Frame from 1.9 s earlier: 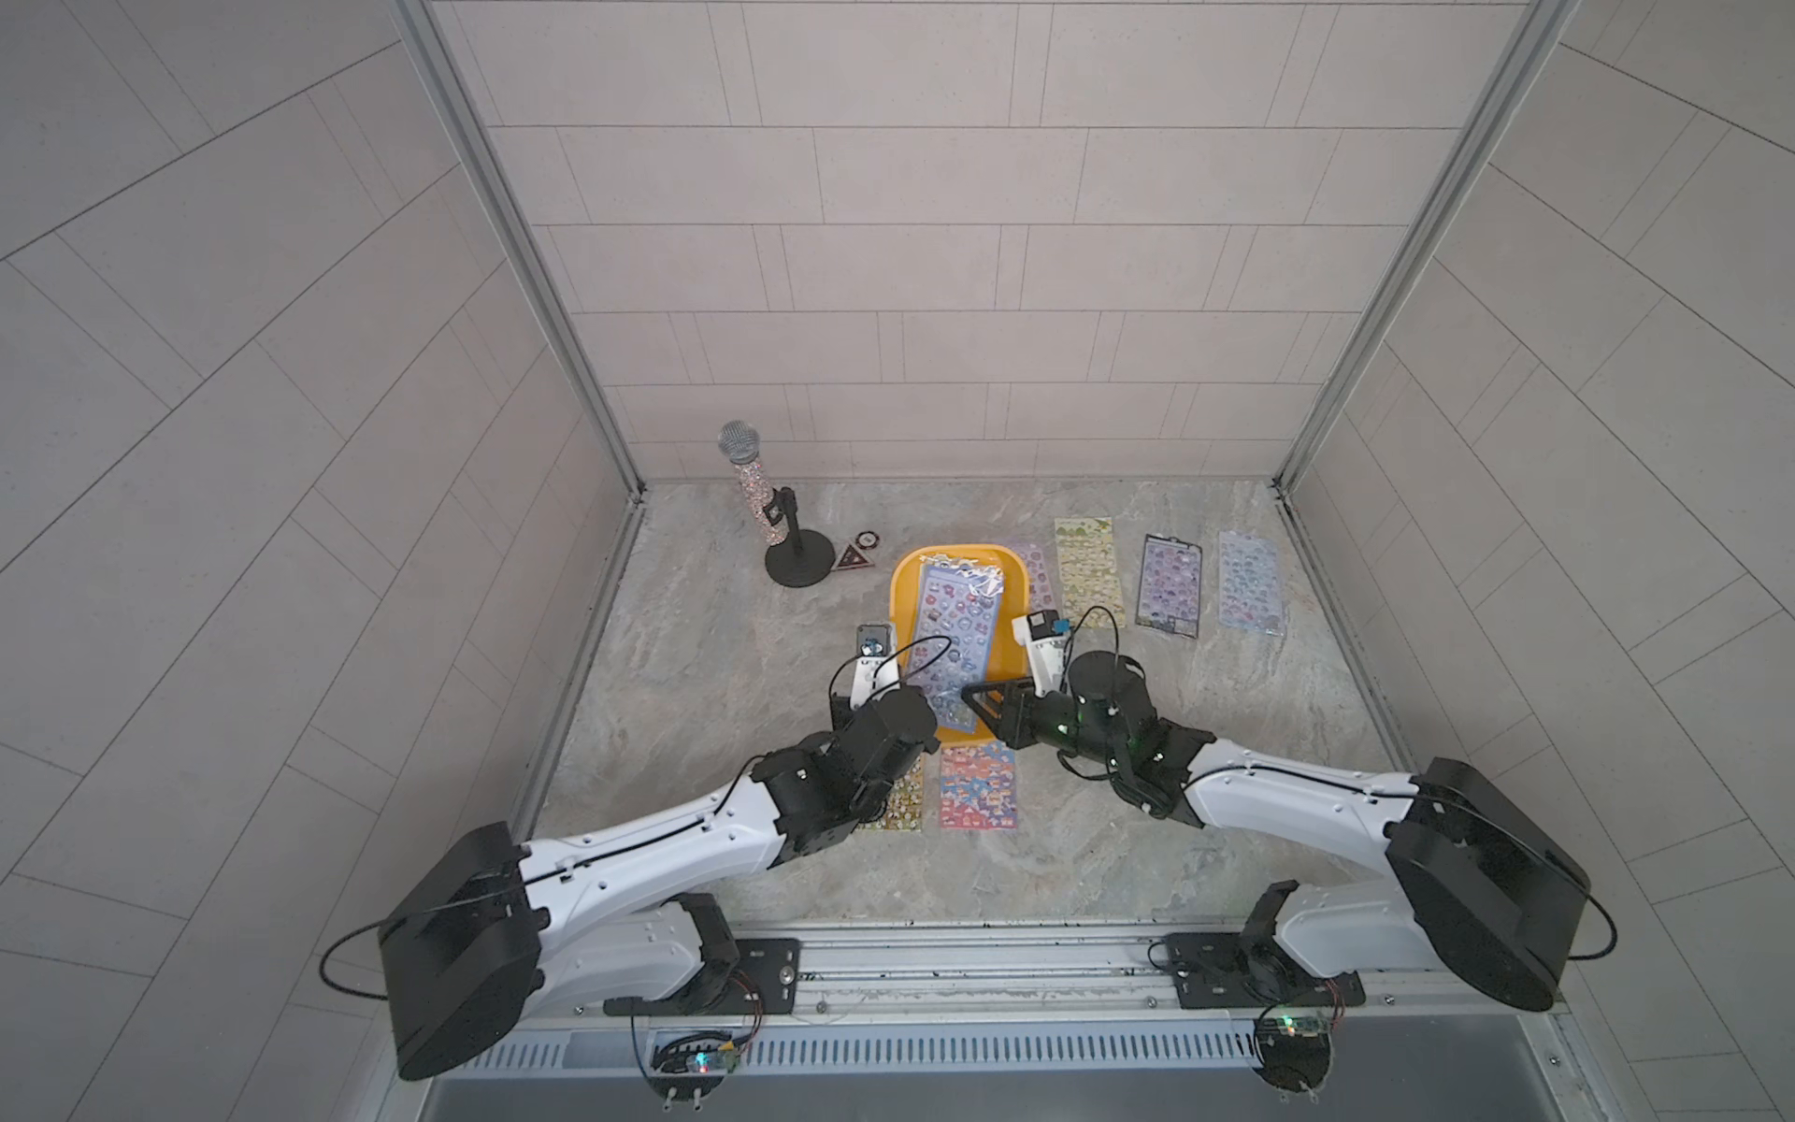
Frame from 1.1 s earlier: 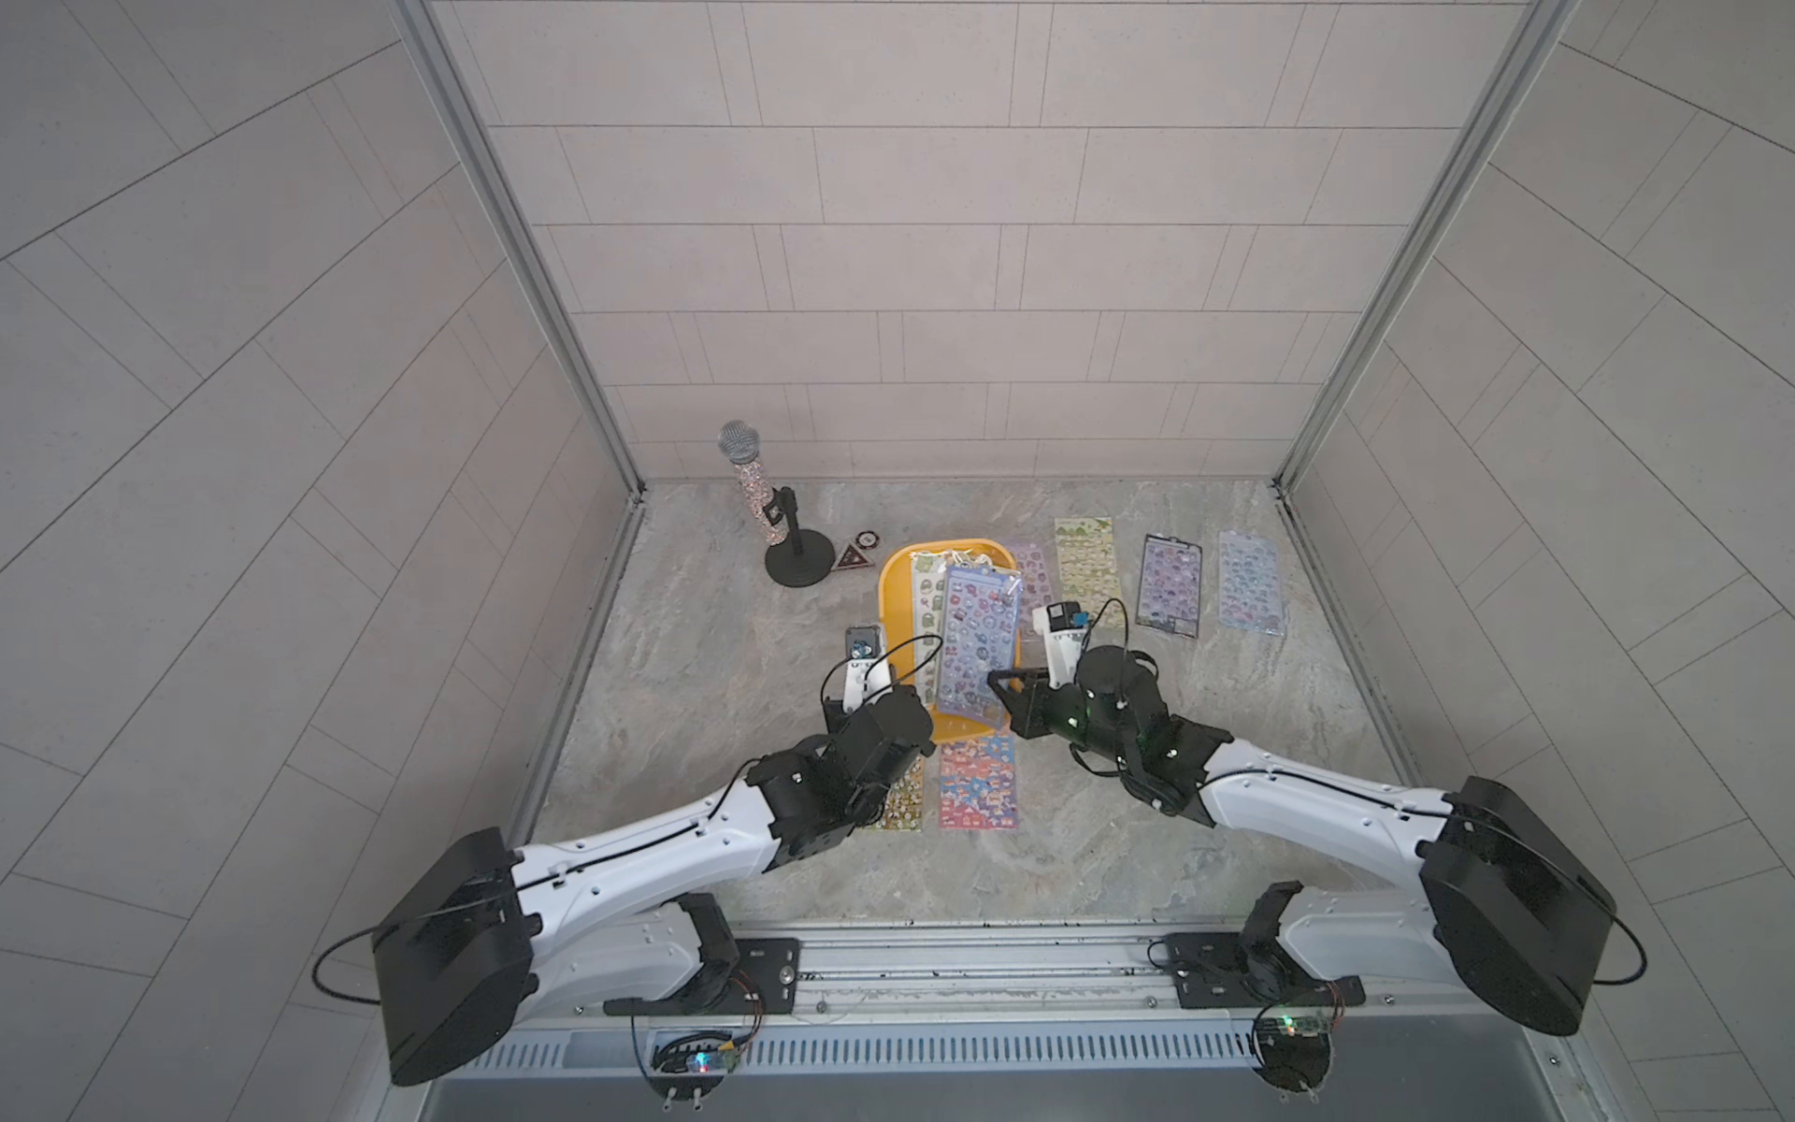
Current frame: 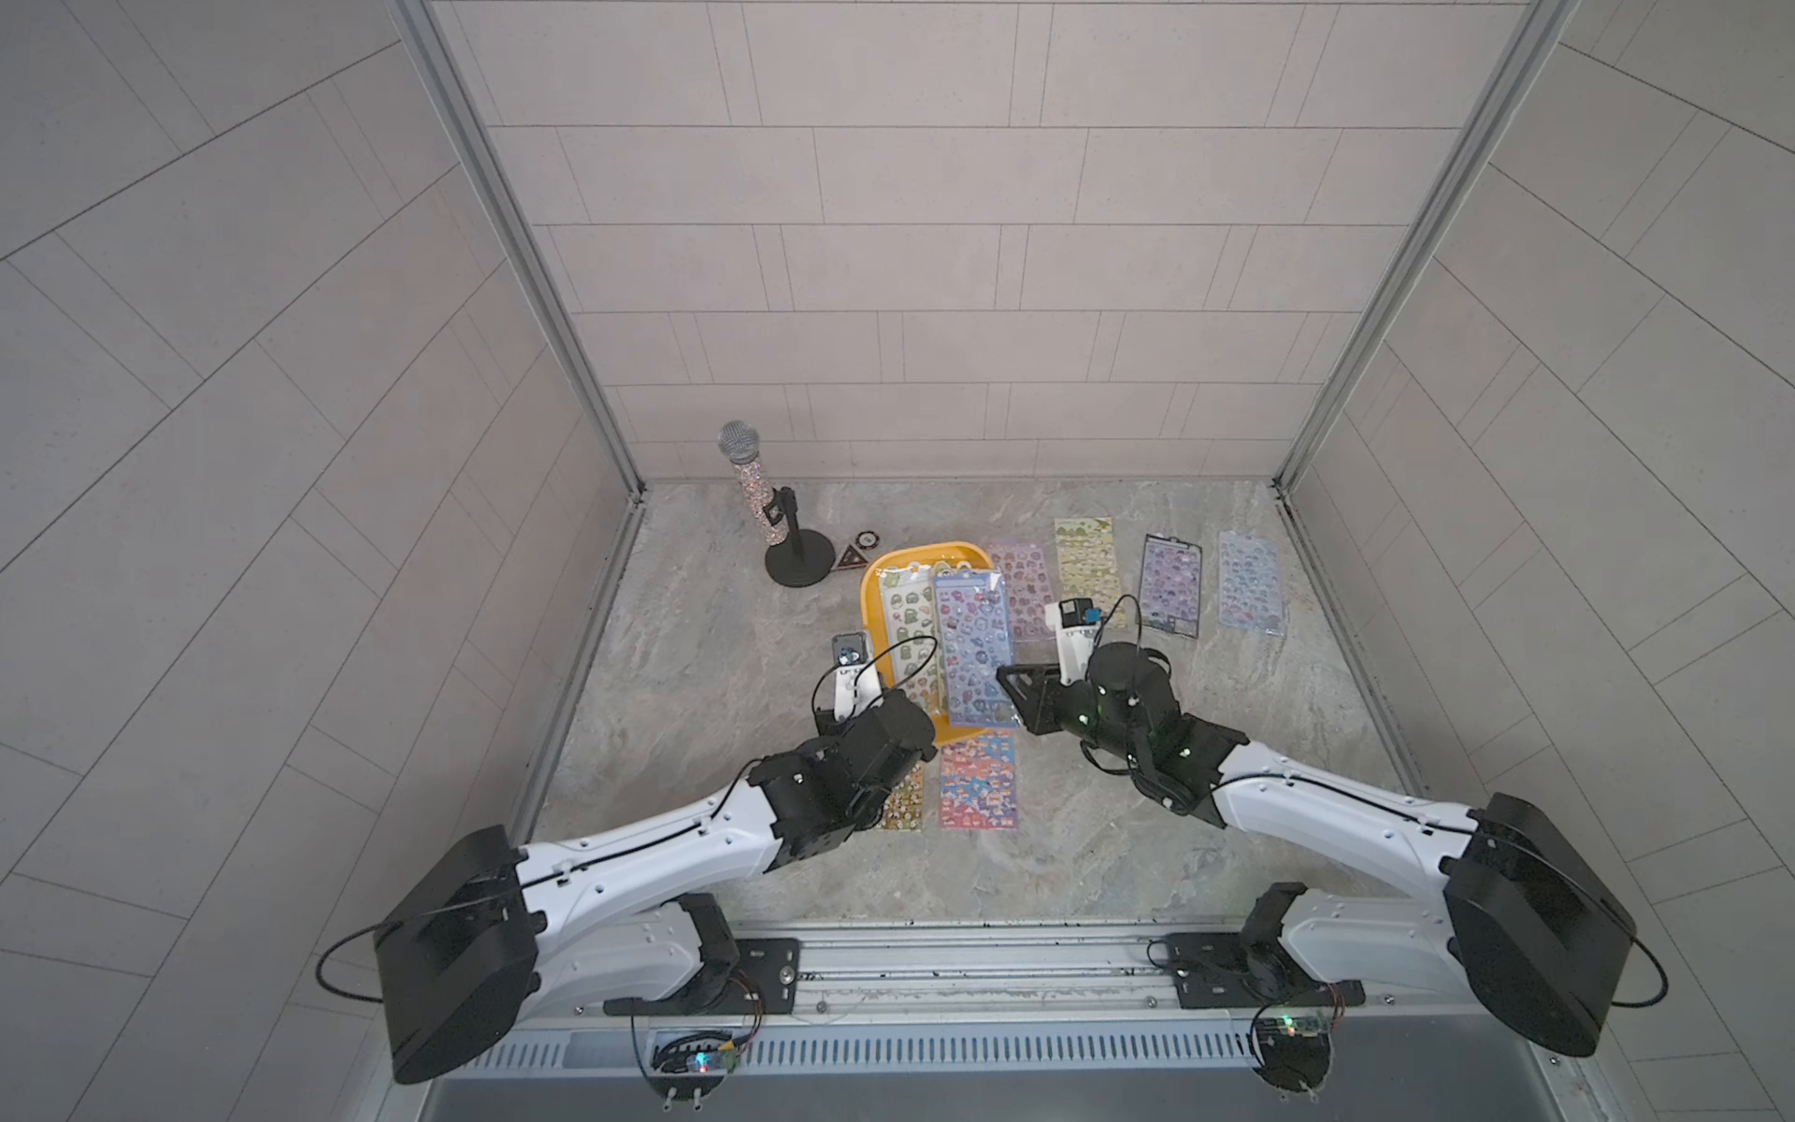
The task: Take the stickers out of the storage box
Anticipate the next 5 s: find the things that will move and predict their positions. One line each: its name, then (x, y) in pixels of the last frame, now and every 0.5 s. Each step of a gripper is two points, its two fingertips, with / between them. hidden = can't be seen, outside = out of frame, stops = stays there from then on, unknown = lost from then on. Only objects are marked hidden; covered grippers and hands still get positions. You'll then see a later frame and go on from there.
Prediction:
blue-purple sticker sheet: (973, 648) (979, 648) (982, 651) (958, 648) (963, 652) (965, 654) (960, 656) (951, 659) (959, 651) (1012, 640) (1097, 661)
right gripper: (996, 670)/(999, 679) (1004, 670)/(1007, 679) (1007, 673)/(1010, 682) (999, 668)/(1002, 679) (982, 670)/(987, 681) (980, 672)/(985, 683) (979, 676)/(983, 687) (973, 682)/(976, 690) (979, 672)/(982, 680) (1032, 663)/(1035, 671) (1116, 679)/(1118, 687)

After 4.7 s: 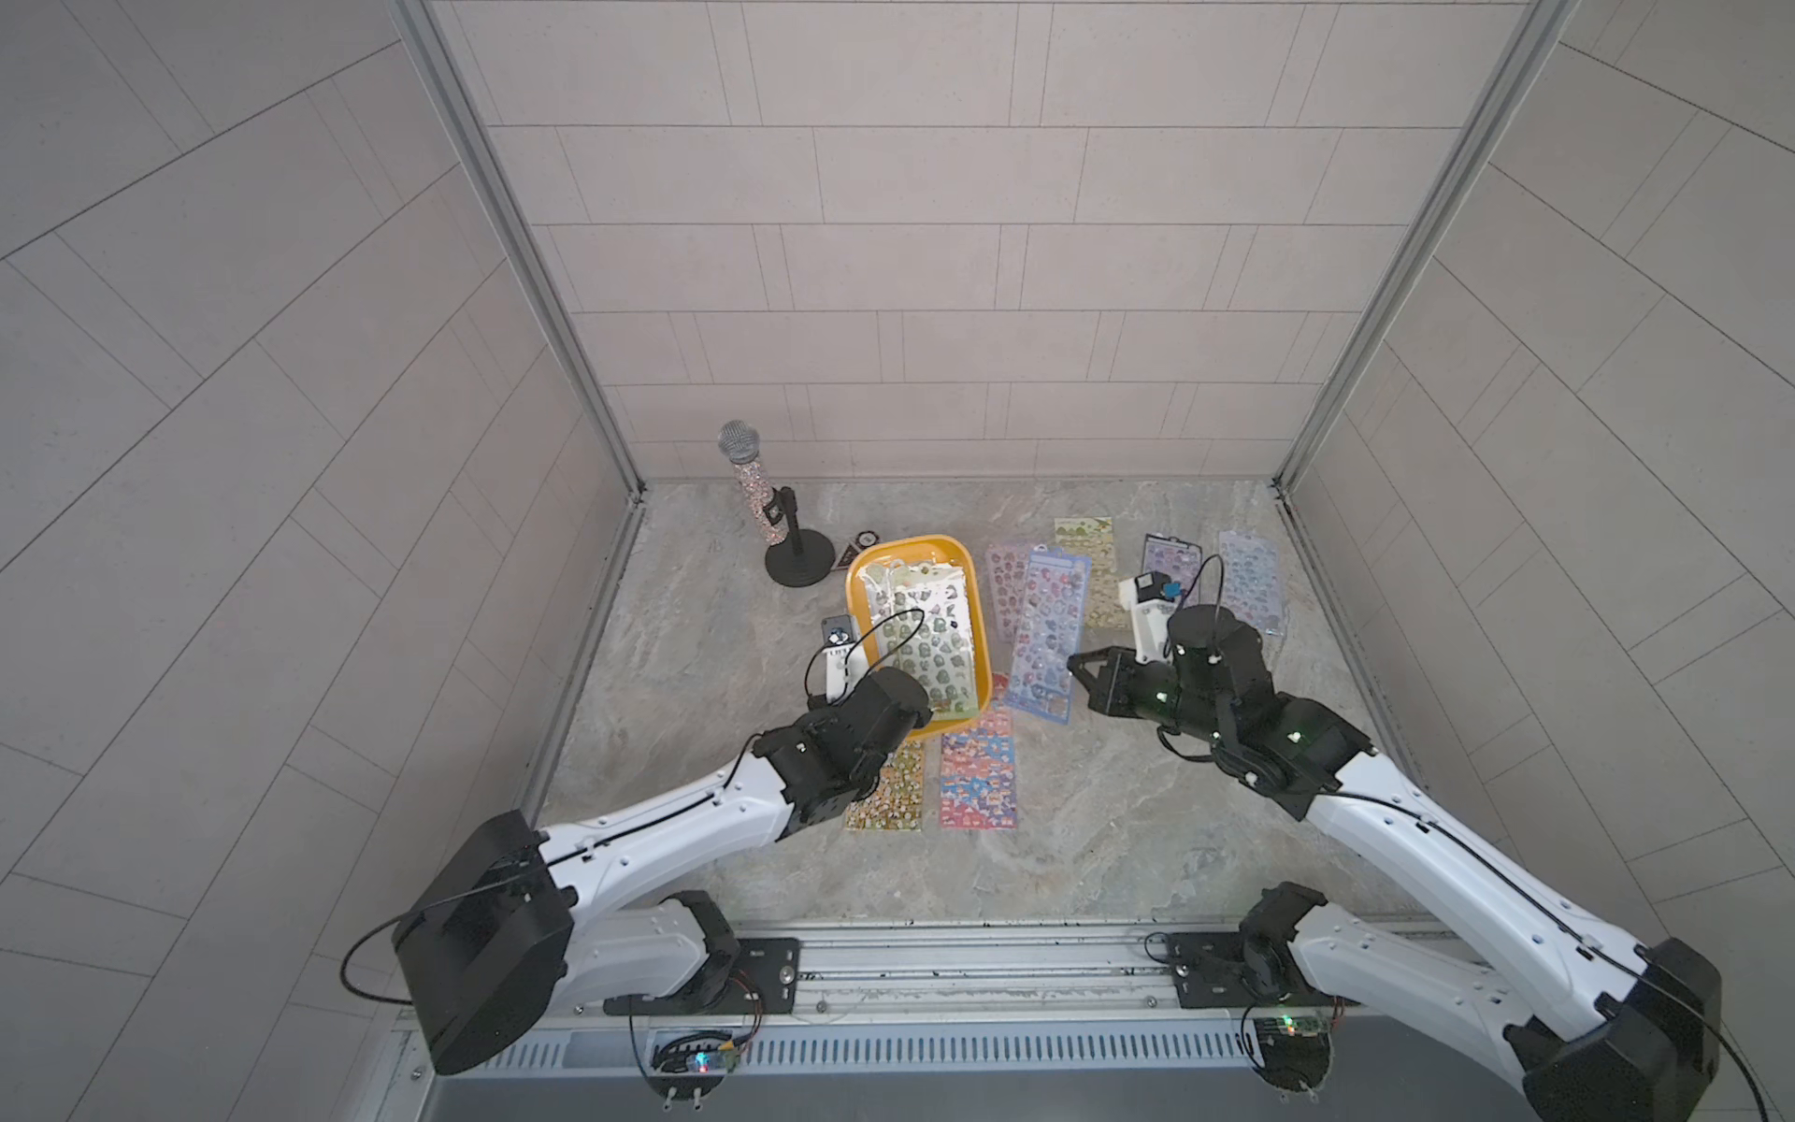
blue-purple sticker sheet: (1046, 634) (1087, 688) (1067, 746) stops
right gripper: (1066, 659)/(1069, 668) (1109, 701)/(1112, 709) (1094, 749)/(1097, 758) (1099, 746)/(1101, 757) (1101, 708)/(1111, 732) (1025, 686)/(1052, 729) (964, 688)/(991, 735) (945, 684)/(964, 726) (935, 682)/(948, 721) (936, 684)/(948, 721) (954, 688)/(959, 707)

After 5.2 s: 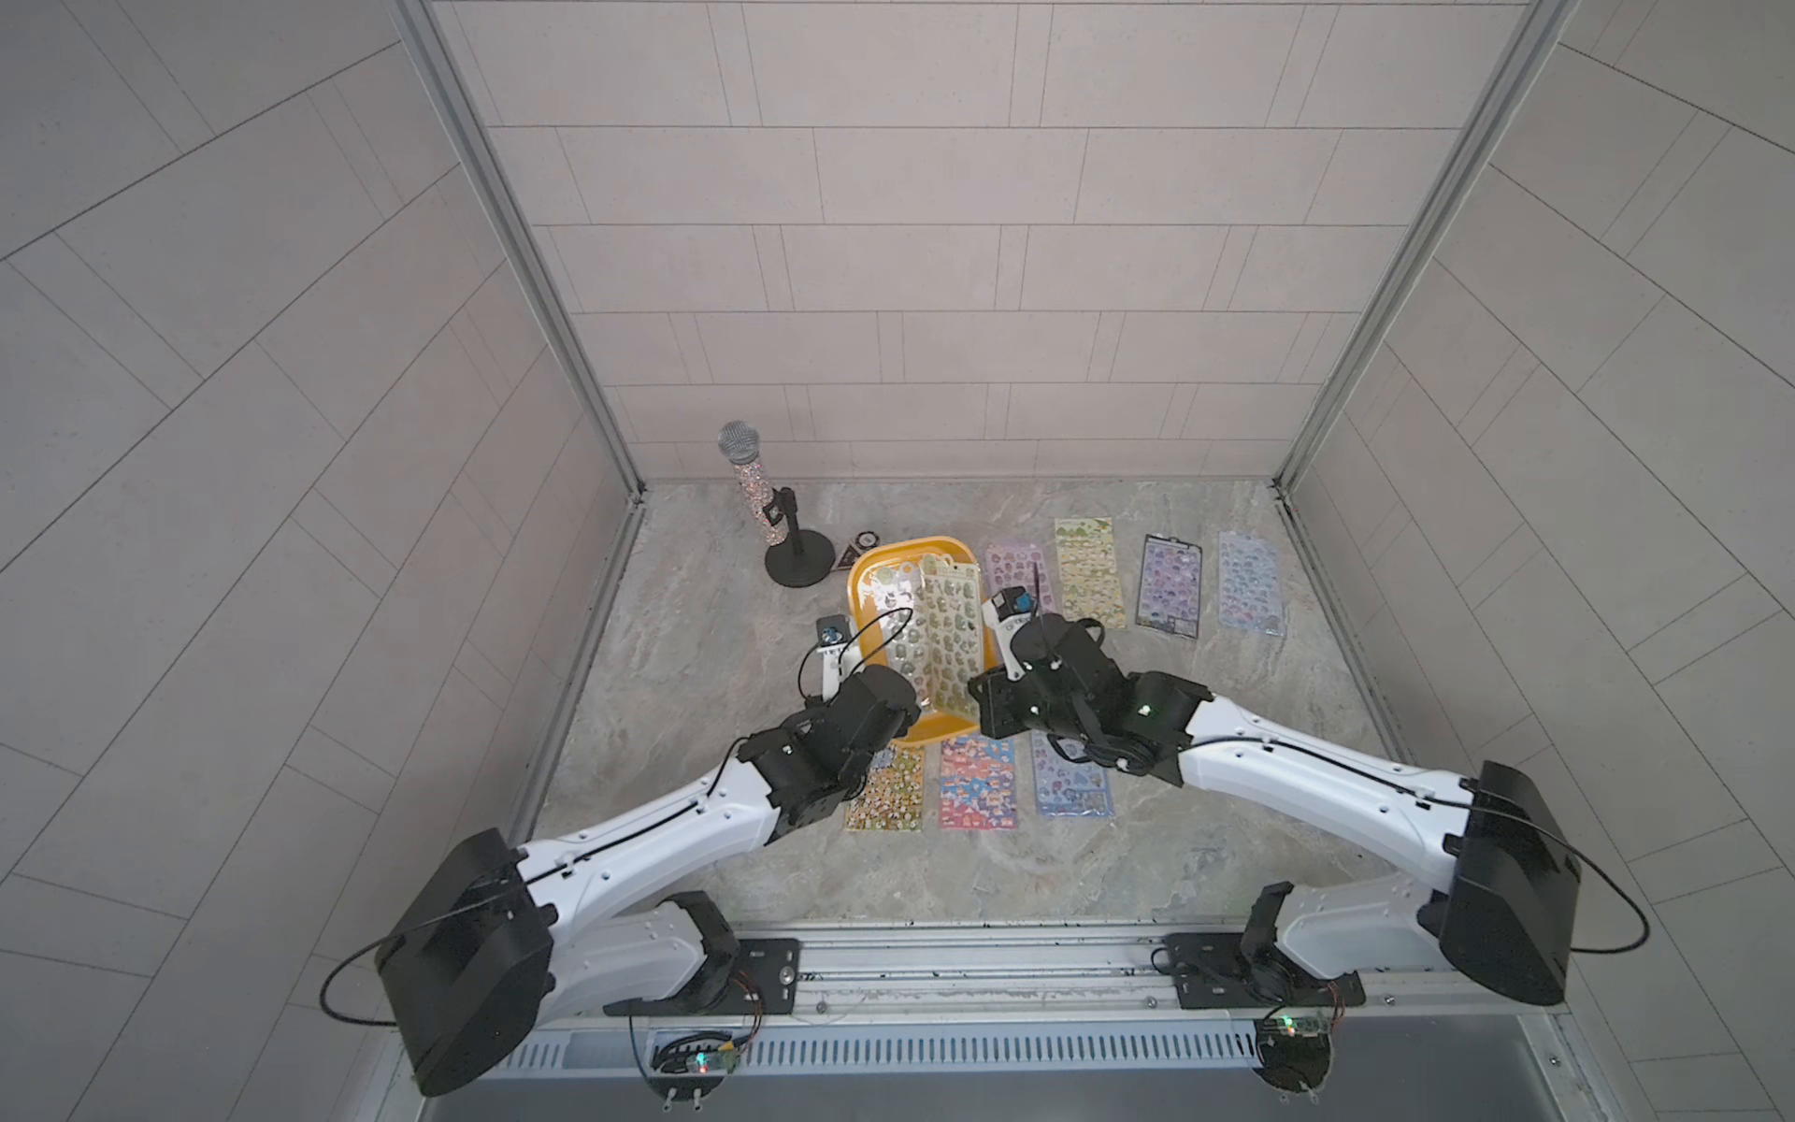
yellow storage box: (923, 640) (920, 634) (920, 634) (923, 634) (923, 634) (923, 637) (923, 637) (934, 639) (968, 647) stops
green sticker sheet: (948, 634) (1108, 609) (1147, 690) (1153, 730) stops
pale patterned sticker sheet: (914, 640) (914, 631) (914, 631) (917, 631) (920, 631) (920, 634) (920, 634) (934, 636) (971, 644) stops
right gripper: (968, 682)/(973, 693) (1113, 656)/(1116, 665) (1144, 721)/(1150, 732) (1151, 741)/(1163, 752) (1170, 753)/(1185, 761) (1169, 764)/(1209, 763) (1152, 732)/(1217, 727) (1133, 660)/(1157, 694) (984, 650)/(1008, 710) (954, 663)/(969, 715) (940, 666)/(947, 710)

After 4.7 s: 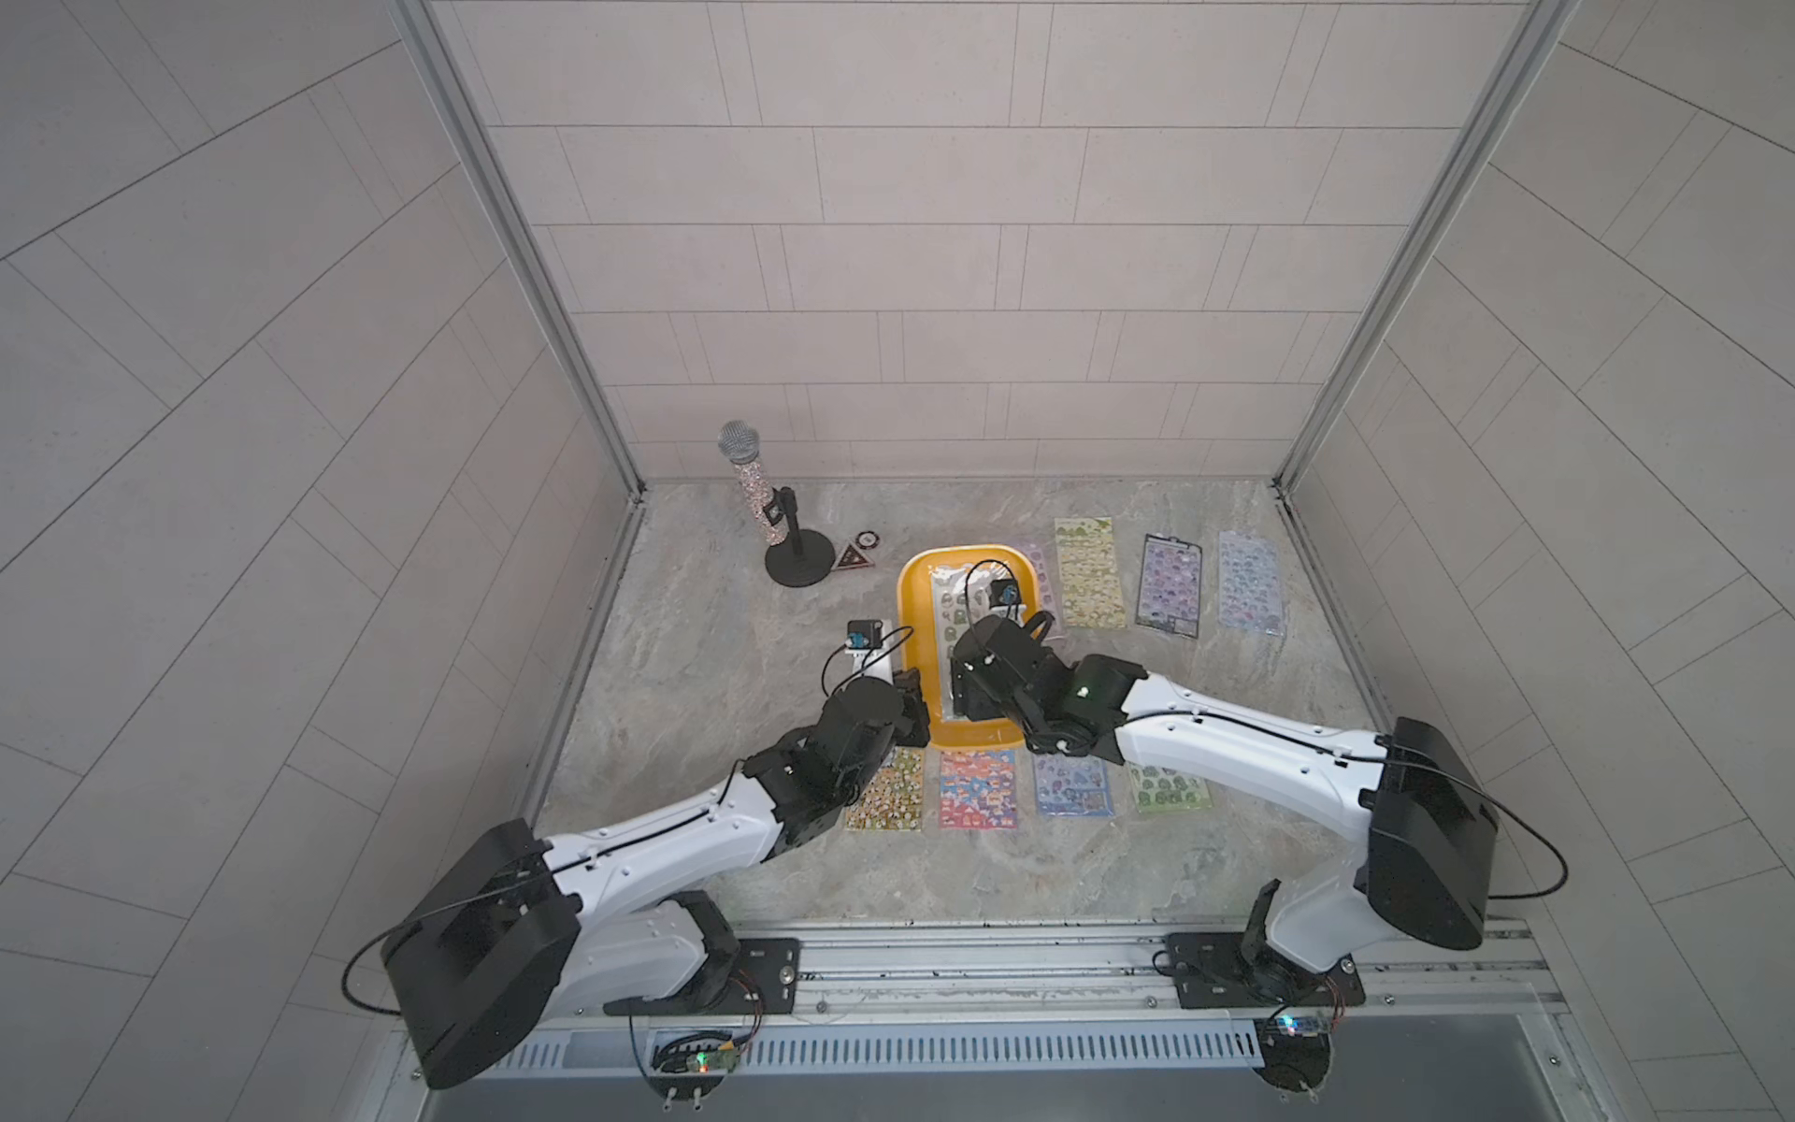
right gripper: (951, 668)/(962, 715) (934, 665)/(940, 707) (920, 662)/(923, 707) (909, 677)/(913, 709) (910, 693)/(916, 716) (917, 693)/(923, 717) (915, 693)/(923, 713) (928, 698)/(936, 712) (942, 712)/(948, 721) (952, 705)/(955, 713) (975, 692)/(978, 700)

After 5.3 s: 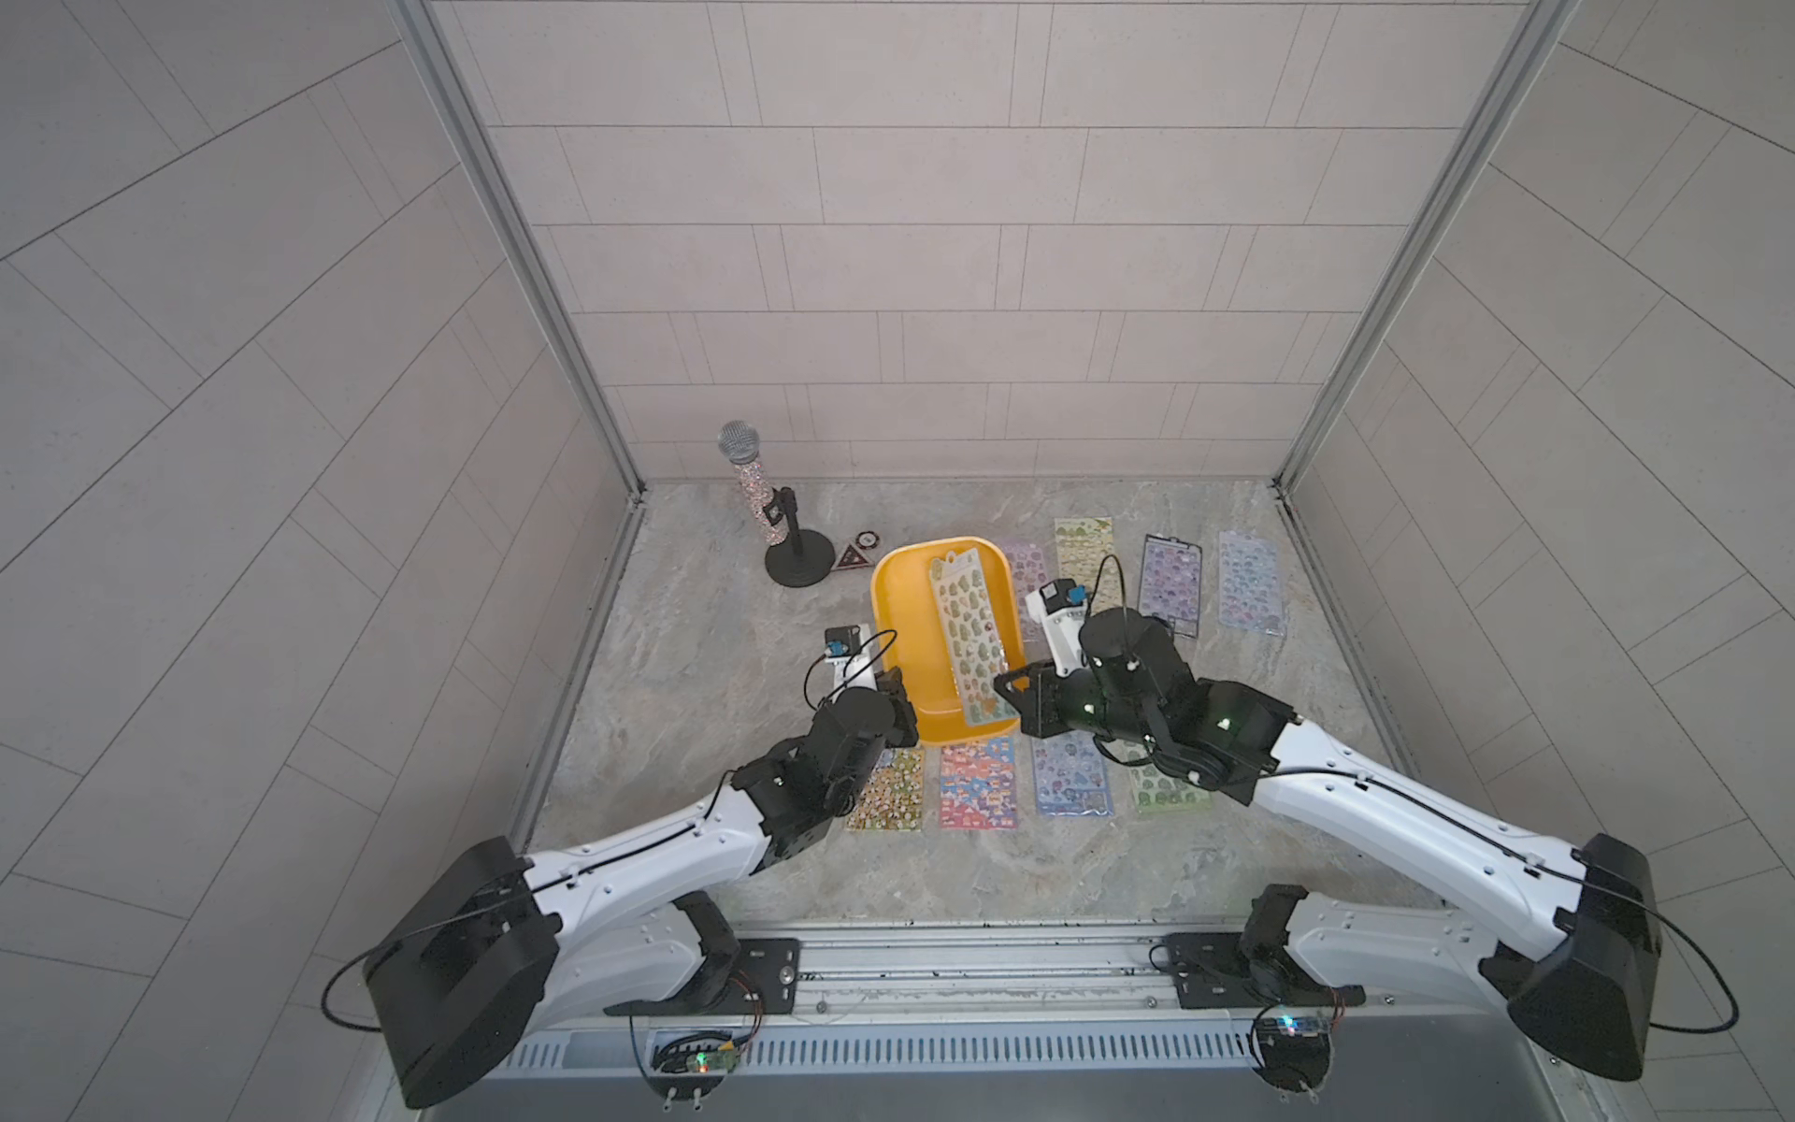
yellow storage box: (948, 640) (899, 626) (870, 626) (862, 627) (866, 628) stops
pale patterned sticker sheet: (973, 637) (1148, 617) (1218, 662) (1225, 701) (1247, 717) (1249, 702) (1242, 697) (1235, 707) (1223, 703) (1215, 718) (1223, 731)
left gripper: (889, 690)/(900, 696) (858, 690)/(869, 698) (837, 695)/(848, 704) stops
right gripper: (993, 679)/(996, 687) (1156, 657)/(1159, 667) (1213, 685)/(1220, 696) (1233, 711)/(1243, 722) (1262, 727)/(1273, 736) (1249, 713)/(1258, 723) (1236, 711)/(1243, 722) (1229, 722)/(1235, 733) (1213, 715)/(1219, 725) (1223, 738)/(1230, 747) (1255, 759)/(1266, 765)

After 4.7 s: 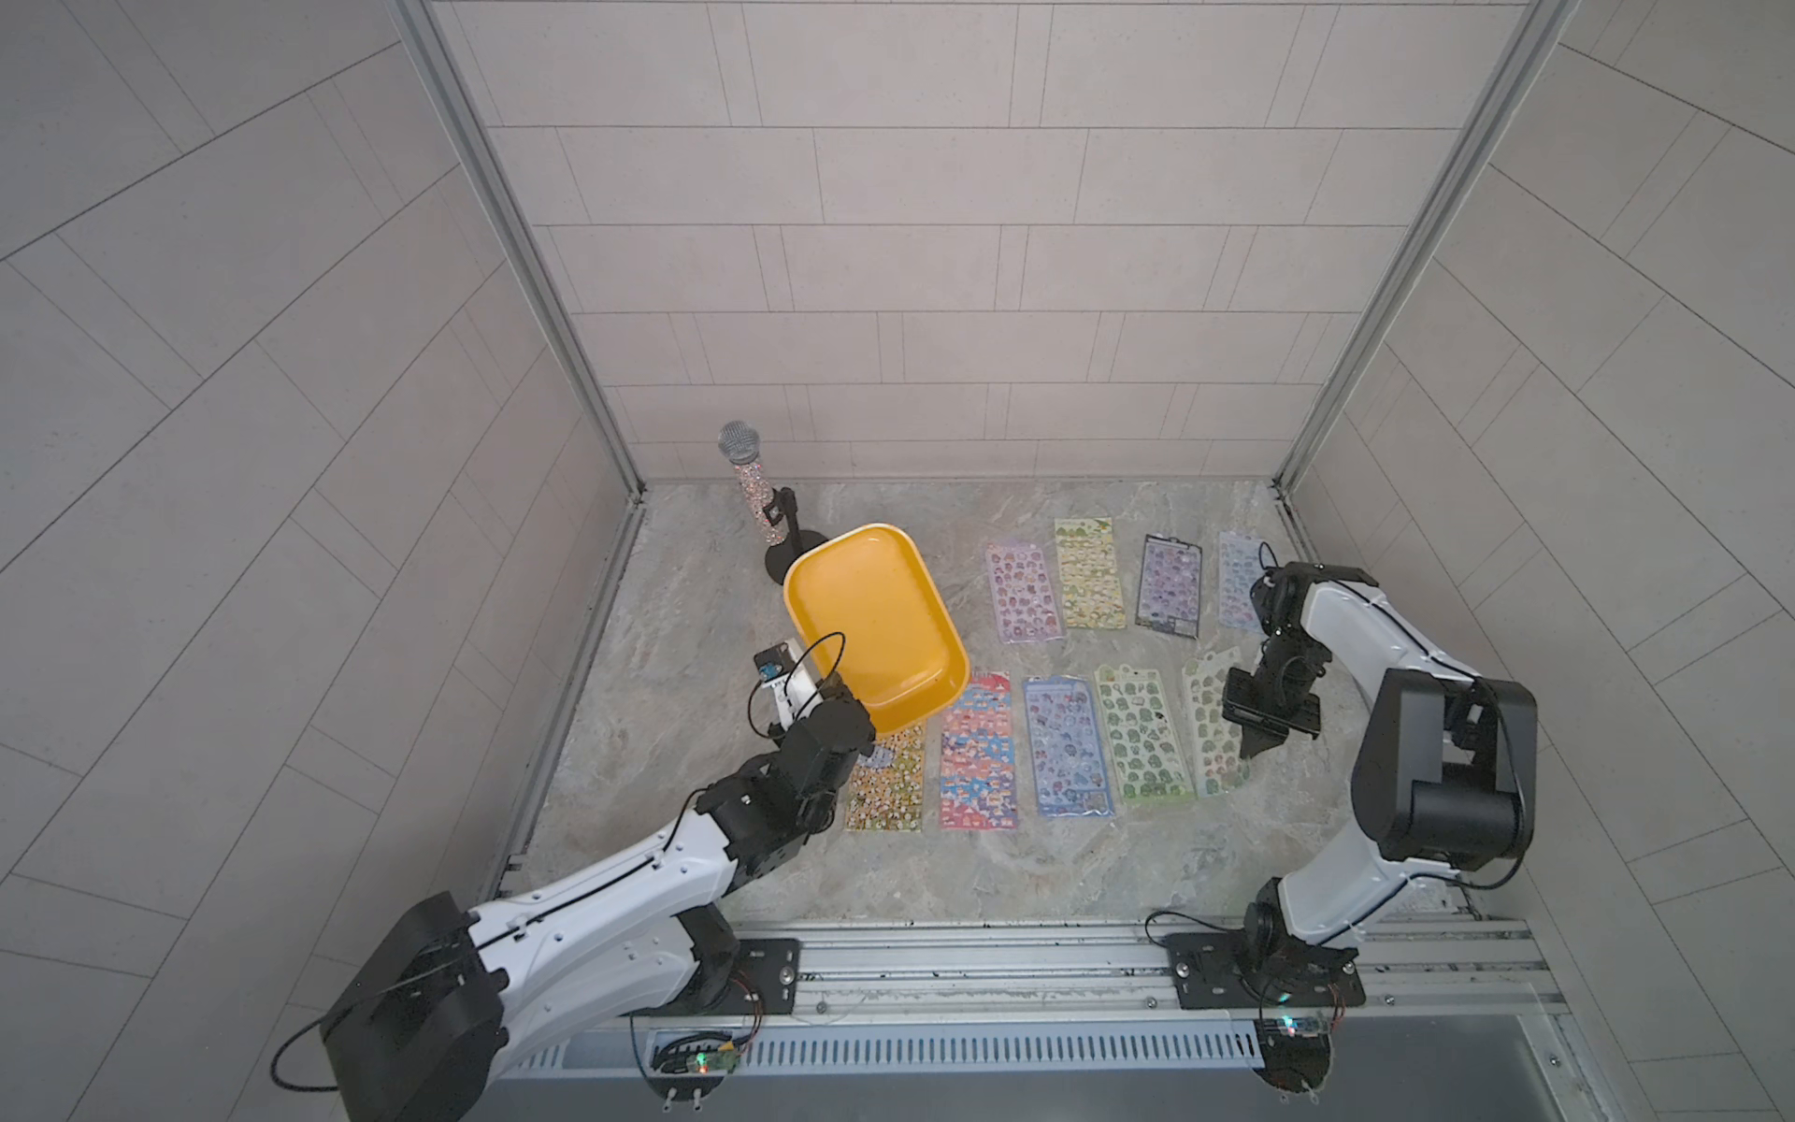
yellow storage box: (878, 628) (878, 628) (878, 628) (872, 627) (844, 622) (745, 649) (705, 693) (752, 670) stops
left gripper: (839, 698)/(850, 707) (839, 698)/(850, 707) (839, 698)/(850, 707) (835, 698)/(846, 707) (815, 698)/(827, 707) (747, 715)/(757, 725) (710, 731)/(715, 743) (732, 696)/(726, 710) (732, 614)/(768, 654) (780, 631)/(811, 676) (792, 635)/(821, 682)
right gripper: (1240, 749)/(1248, 757) (1268, 769)/(1282, 771) (1265, 763)/(1304, 766) (1200, 701)/(1269, 697) (1058, 701)/(1108, 692) (996, 696)/(1038, 687) (1026, 687)/(1066, 676) (1099, 684)/(1127, 654) (1175, 687)/(1200, 659) (1198, 724)/(1217, 696) (1190, 722)/(1209, 694)

